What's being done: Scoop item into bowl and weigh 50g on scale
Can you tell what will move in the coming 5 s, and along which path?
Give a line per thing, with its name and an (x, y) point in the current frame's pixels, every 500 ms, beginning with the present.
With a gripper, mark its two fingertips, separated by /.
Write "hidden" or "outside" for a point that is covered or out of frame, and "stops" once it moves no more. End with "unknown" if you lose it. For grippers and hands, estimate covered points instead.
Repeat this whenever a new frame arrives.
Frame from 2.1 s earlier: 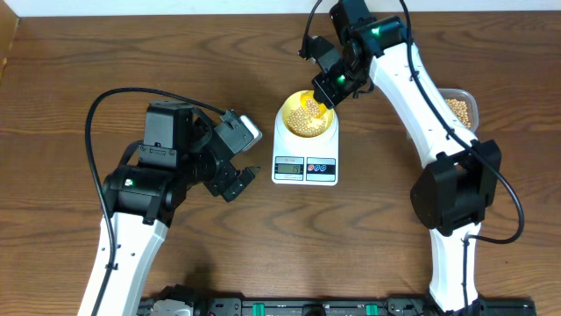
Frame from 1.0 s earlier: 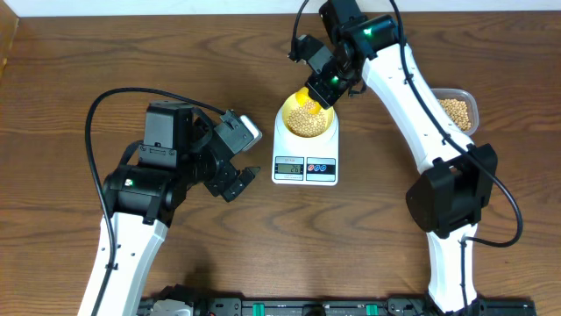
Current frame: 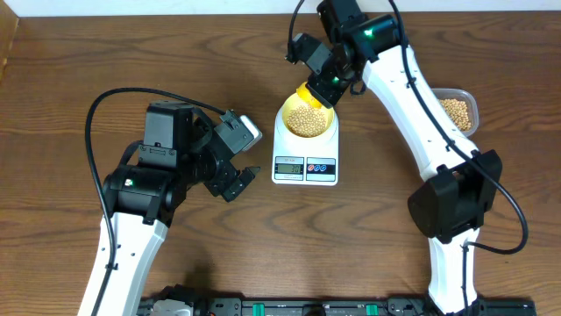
yellow measuring scoop: (313, 93) (317, 87) (320, 82) (372, 75) (442, 78) (457, 88) (451, 101) (439, 114) (441, 115) (458, 109) (440, 98)
robot's right gripper: (313, 92)/(313, 92) (314, 92)/(314, 92) (313, 88)/(313, 88) (369, 64)/(369, 64) (445, 73)/(445, 73) (462, 81)/(462, 81) (448, 103)/(448, 103) (429, 111)/(429, 111) (443, 110)/(443, 110) (468, 104)/(468, 104) (467, 92)/(467, 92)

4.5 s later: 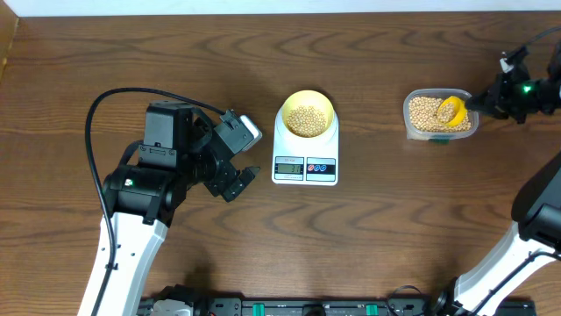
yellow measuring scoop: (458, 109) (440, 98) (411, 86) (353, 82) (323, 88) (320, 95) (321, 98) (319, 94) stops
robot's right gripper: (468, 104)/(468, 104) (467, 92)/(467, 92) (417, 82)/(417, 82) (357, 75)/(357, 75) (330, 84)/(330, 84) (322, 87)/(322, 87) (320, 96)/(320, 96) (318, 90)/(318, 90) (318, 87)/(318, 87) (315, 90)/(315, 90) (315, 92)/(315, 92)

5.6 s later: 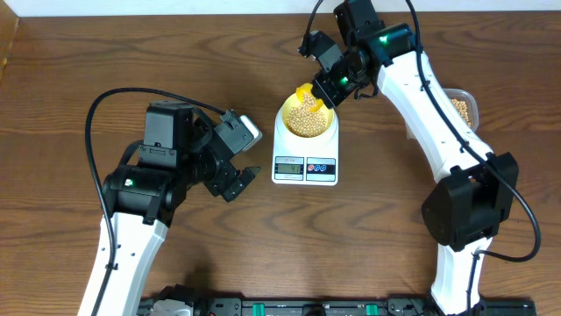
yellow measuring scoop: (315, 95) (311, 98) (310, 98) (312, 96) (312, 95) (312, 95) (311, 95) (311, 95) (311, 96) (312, 92) (316, 72)
robot's right gripper: (314, 93)/(314, 93) (312, 95)/(312, 95) (310, 97)/(310, 97) (313, 95)/(313, 95) (313, 95)/(313, 95) (312, 95)/(312, 95) (312, 94)/(312, 94) (312, 94)/(312, 94) (312, 96)/(312, 96) (312, 93)/(312, 93) (317, 72)/(317, 72)

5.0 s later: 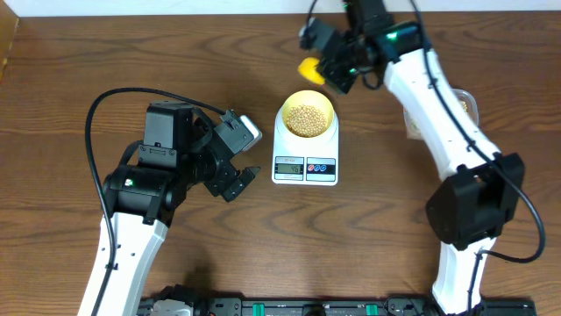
yellow measuring scoop: (316, 70) (384, 58) (428, 69) (437, 86) (437, 104) (435, 115) (449, 112) (447, 101) (410, 85) (352, 81) (315, 98)
robot's right gripper: (321, 70)/(321, 70) (393, 51)/(393, 51) (433, 68)/(433, 68) (440, 80)/(440, 80) (443, 104)/(443, 104) (433, 114)/(433, 114) (453, 109)/(453, 109) (456, 99)/(456, 99) (416, 83)/(416, 83) (353, 82)/(353, 82) (318, 97)/(318, 97)

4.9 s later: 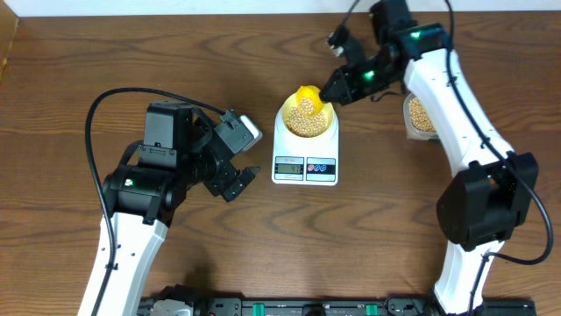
yellow measuring scoop: (316, 98) (314, 97) (314, 95) (320, 91) (331, 84) (343, 77) (405, 67) (448, 80) (451, 100) (440, 101) (422, 98)
robot's right gripper: (321, 97)/(321, 97) (319, 96)/(319, 96) (315, 97)/(315, 97) (327, 88)/(327, 88) (325, 88)/(325, 88) (331, 83)/(331, 83) (419, 62)/(419, 62) (469, 81)/(469, 81) (449, 100)/(449, 100) (445, 101)/(445, 101) (415, 99)/(415, 99)

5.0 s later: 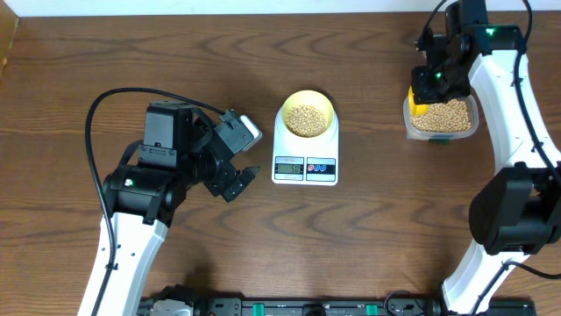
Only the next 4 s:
yellow measuring scoop: (422, 98) (430, 96) (437, 93) (445, 90) (450, 95) (444, 105) (445, 118) (445, 122) (445, 126)
robot's right gripper: (415, 99)/(415, 99) (418, 110)/(418, 110) (447, 114)/(447, 114) (447, 91)/(447, 91) (453, 95)/(453, 95) (447, 105)/(447, 105) (440, 122)/(465, 144) (453, 145)/(493, 171) (487, 120)/(532, 152)

